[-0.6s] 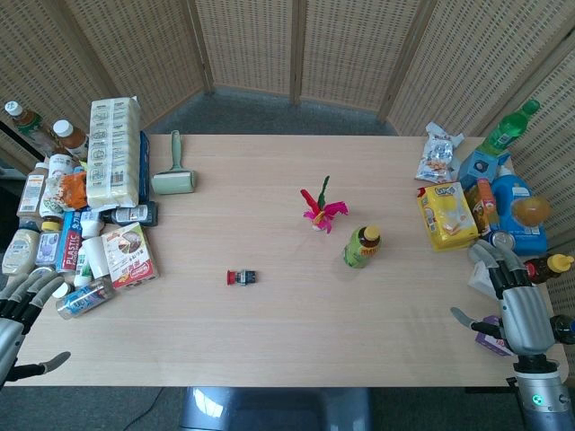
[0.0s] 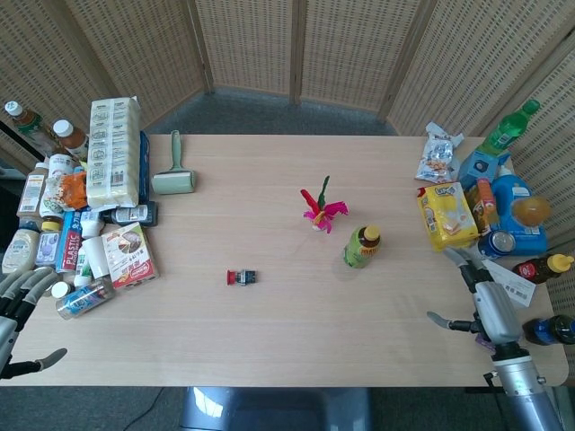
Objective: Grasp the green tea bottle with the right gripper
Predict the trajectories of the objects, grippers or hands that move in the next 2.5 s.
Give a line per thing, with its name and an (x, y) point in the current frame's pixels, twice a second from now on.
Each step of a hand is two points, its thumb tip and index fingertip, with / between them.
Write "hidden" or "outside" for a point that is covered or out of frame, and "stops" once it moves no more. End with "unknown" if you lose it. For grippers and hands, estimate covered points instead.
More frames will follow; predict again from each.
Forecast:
left robot hand: (66, 350)/(57, 274) (66, 346)/(56, 270) (67, 342)/(57, 267) stops
right robot hand: (429, 313)/(447, 250) (390, 290)/(402, 235) (368, 270)/(382, 221) (351, 266)/(366, 219) (346, 258)/(364, 216) (352, 252)/(366, 228)

